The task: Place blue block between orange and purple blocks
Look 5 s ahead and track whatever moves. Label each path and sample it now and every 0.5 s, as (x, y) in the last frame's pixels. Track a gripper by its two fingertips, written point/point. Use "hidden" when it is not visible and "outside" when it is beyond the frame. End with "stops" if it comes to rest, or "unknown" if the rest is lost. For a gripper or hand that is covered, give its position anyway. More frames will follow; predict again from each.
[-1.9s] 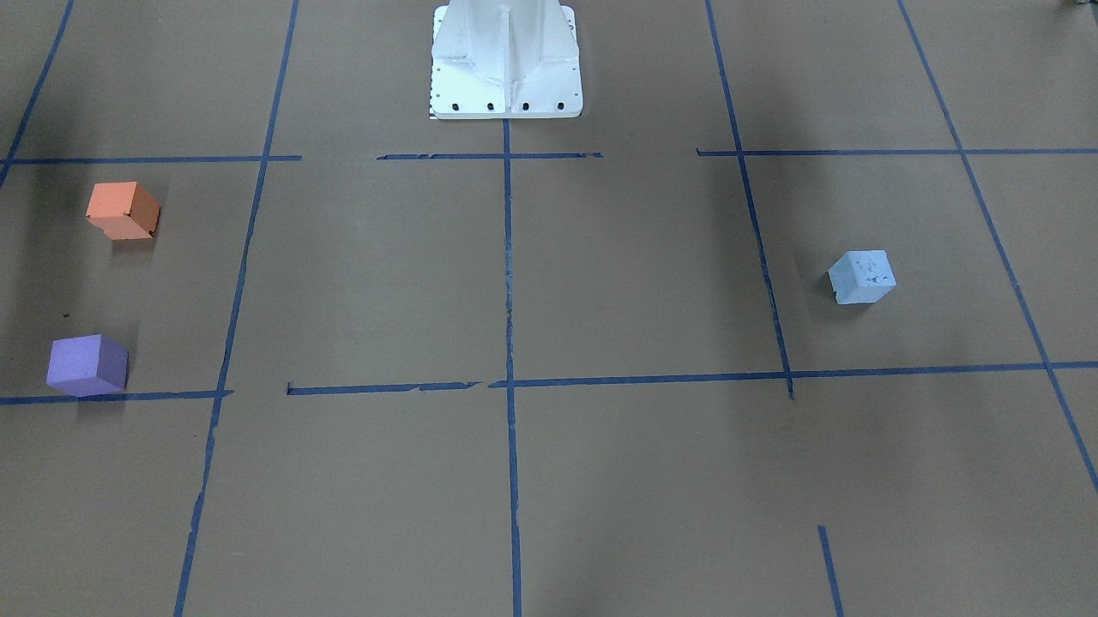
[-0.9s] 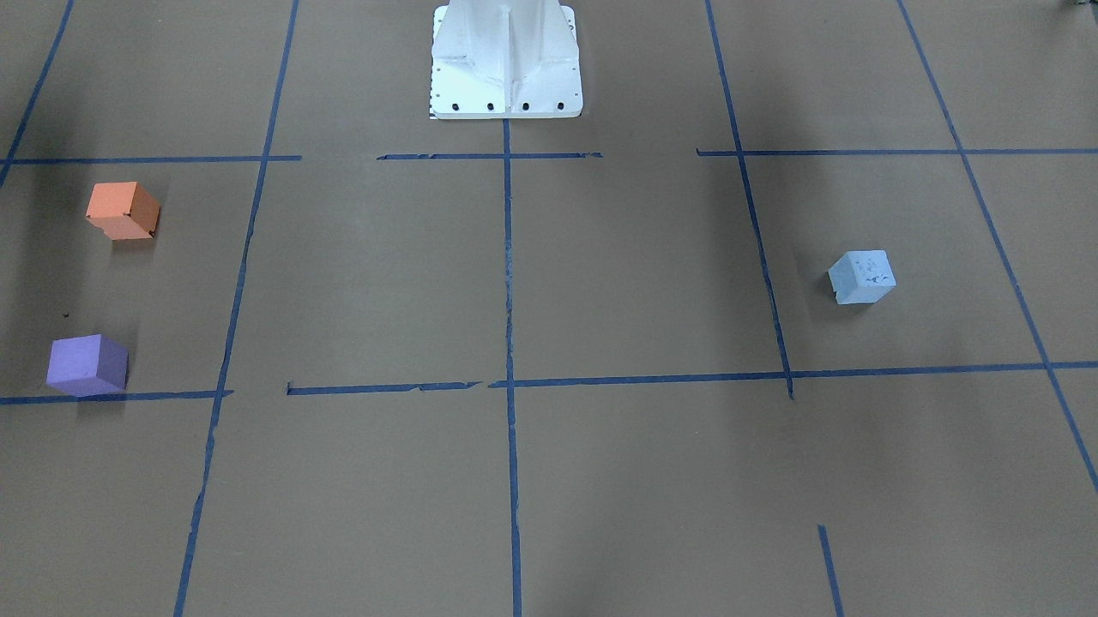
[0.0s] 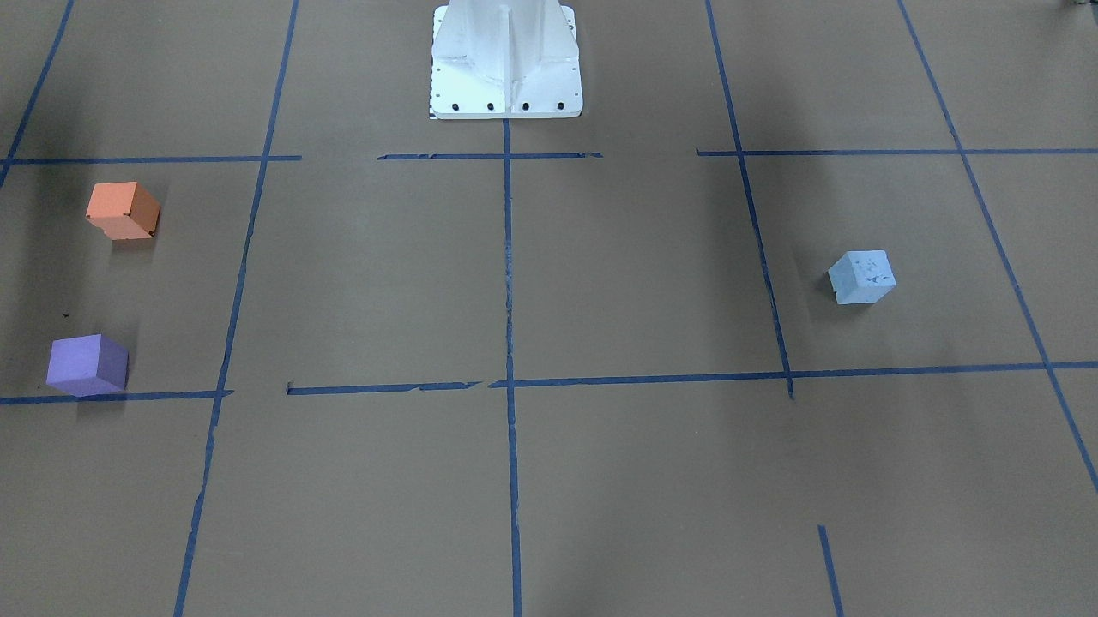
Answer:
light blue block: (861, 276) (861, 276) (861, 276) (861, 276) (861, 276) (861, 276) (751, 282) (615, 289) (523, 292) (506, 291) (506, 291)
robot's left gripper: outside outside/(1040, 192) (941, 230)/(886, 229) (887, 249)/(833, 251) (882, 264)/(827, 266) (880, 277)/(827, 278) (827, 303)/(792, 301) (643, 295)/(607, 288) (534, 296)/(498, 291) (526, 293)/(488, 288) (545, 287)/(484, 278)

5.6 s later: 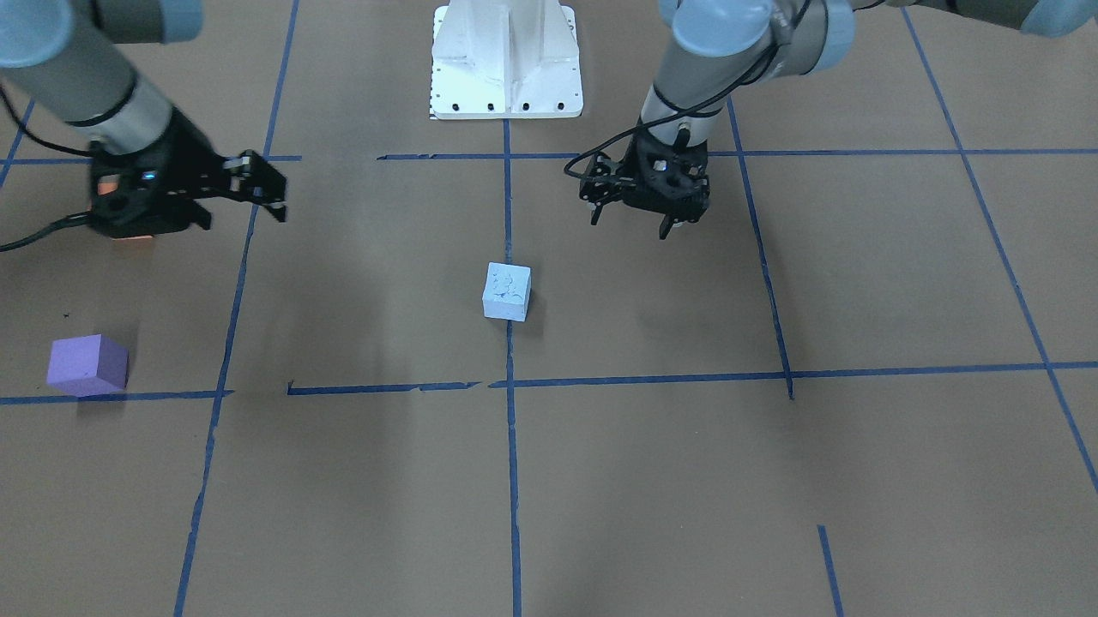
light blue block: (506, 291) (506, 291) (506, 291) (506, 291) (465, 284) (300, 257) (192, 246) (135, 251) (107, 258) (108, 266) (109, 274)
robot's left gripper: (660, 233)/(598, 220) (739, 194)/(678, 183) (754, 189)/(693, 179) (754, 188)/(693, 179) (755, 189)/(694, 179) (755, 189)/(694, 180) (755, 188)/(694, 178) stops
robot's right gripper: (284, 219)/(215, 226) (482, 236)/(418, 231) (536, 289)/(476, 280) (535, 304)/(480, 294) (512, 301)/(476, 295) (351, 265)/(313, 264) (179, 243)/(137, 246) (136, 252)/(95, 252) (131, 266)/(90, 265) (136, 283)/(95, 282) (120, 287)/(65, 285)

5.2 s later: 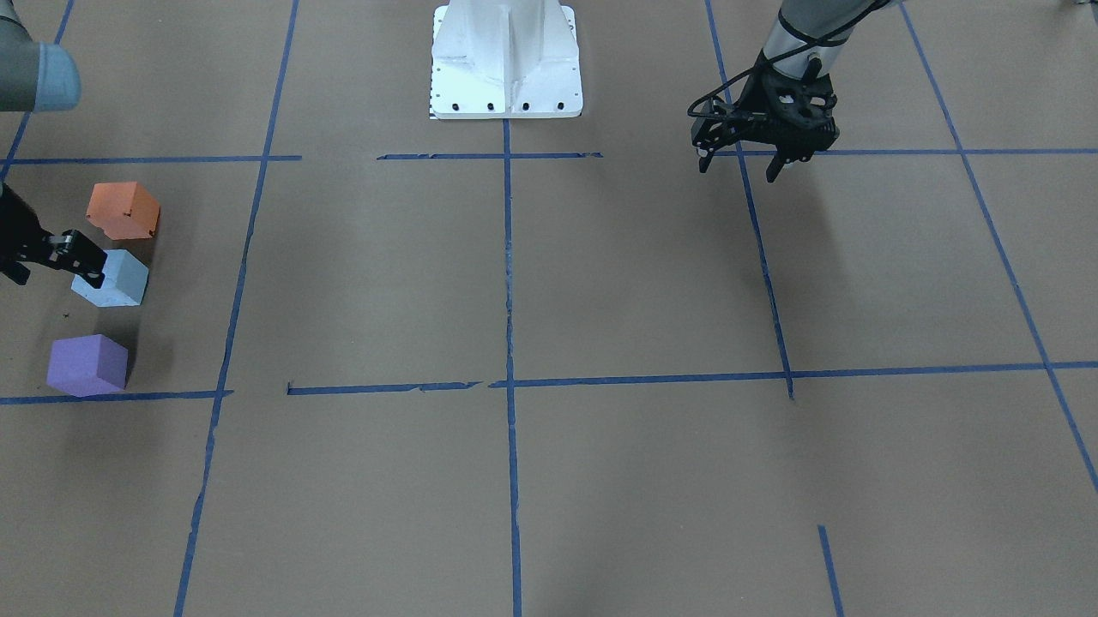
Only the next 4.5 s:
robot's left gripper: (767, 179)/(706, 169) (862, 178)/(798, 168) (1006, 173)/(935, 157) (1093, 160)/(1025, 143) outside/(1091, 143) outside outside outside outside outside
robot's right gripper: (100, 284)/(31, 281) outside outside outside outside outside outside outside outside outside

